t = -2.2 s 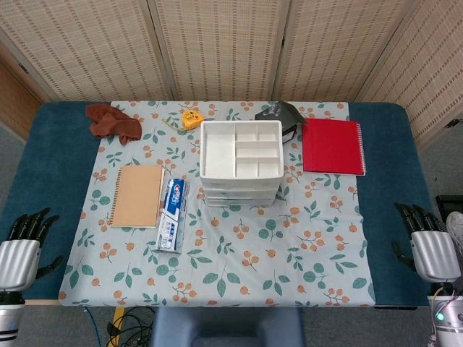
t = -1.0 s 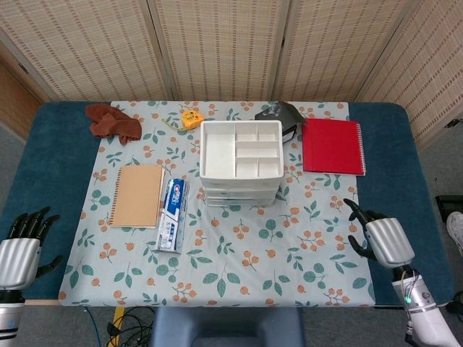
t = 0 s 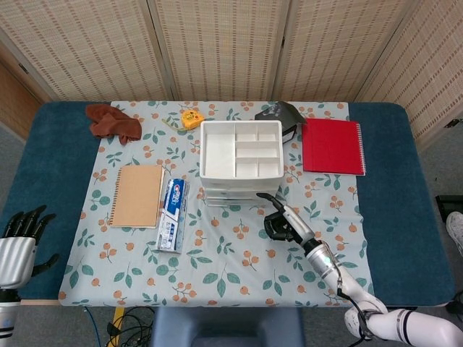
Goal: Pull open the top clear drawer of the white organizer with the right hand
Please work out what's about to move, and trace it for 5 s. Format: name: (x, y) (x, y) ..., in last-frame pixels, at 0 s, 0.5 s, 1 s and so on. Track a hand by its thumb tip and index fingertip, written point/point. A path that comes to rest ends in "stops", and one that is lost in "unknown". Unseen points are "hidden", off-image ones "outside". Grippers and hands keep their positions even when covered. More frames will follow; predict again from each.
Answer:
clear plastic drawer: (241, 163) (241, 163) (241, 163) (240, 164) (239, 167) (239, 172) (239, 184) (240, 192) stops
right robot hand: (266, 224)/(257, 194) (250, 216)/(240, 189) (243, 214)/(233, 188) (239, 212)/(228, 189) (239, 213)/(227, 192) (239, 219)/(228, 198) (241, 230)/(228, 209) (246, 241)/(231, 219) (259, 241)/(242, 218) (274, 229)/(256, 205) (276, 226)/(260, 208)

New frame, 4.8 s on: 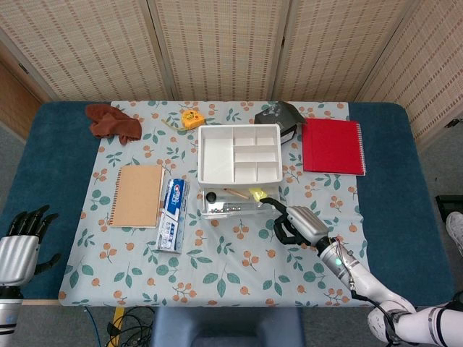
clear plastic drawer: (240, 192) (240, 200) (240, 207) stops
short wooden pencil: (236, 193) (235, 200) (235, 207) (235, 210) (231, 220) (231, 220) (231, 220) hidden hidden hidden hidden
left robot hand: (60, 254)/(59, 214) (61, 254)/(59, 214) (61, 253)/(59, 213) (60, 253)/(58, 213) (57, 254)/(55, 213) (54, 254)/(50, 214) (52, 255)/(48, 215) stops
right robot hand: (276, 223)/(260, 200) (276, 230)/(260, 219) (278, 239)/(260, 226) (281, 232)/(259, 215) (273, 221)/(250, 205) (244, 223)/(225, 206) (226, 222)/(208, 209) (226, 225)/(210, 219) stops

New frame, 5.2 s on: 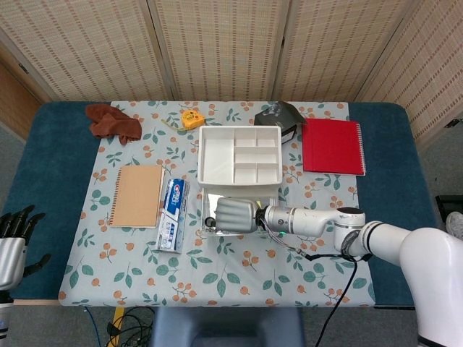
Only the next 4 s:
short wooden pencil: hidden hidden hidden hidden (271, 202) (301, 223) (286, 233) (272, 238) (269, 237)
left robot hand: (50, 254)/(45, 214) (51, 254)/(47, 214) (52, 254)/(48, 213) (55, 253)/(51, 212) (64, 249)/(62, 209) (69, 249)/(68, 209) (67, 249)/(66, 210) (68, 249)/(67, 210) (71, 247)/(70, 209)
right robot hand: (227, 226)/(213, 221) (229, 225)/(217, 220) (228, 222)/(215, 216) (224, 214)/(213, 207) (272, 209)/(260, 203) (301, 225)/(290, 218) (295, 232)/(283, 224) (313, 228)/(298, 213) (341, 222)/(326, 198)

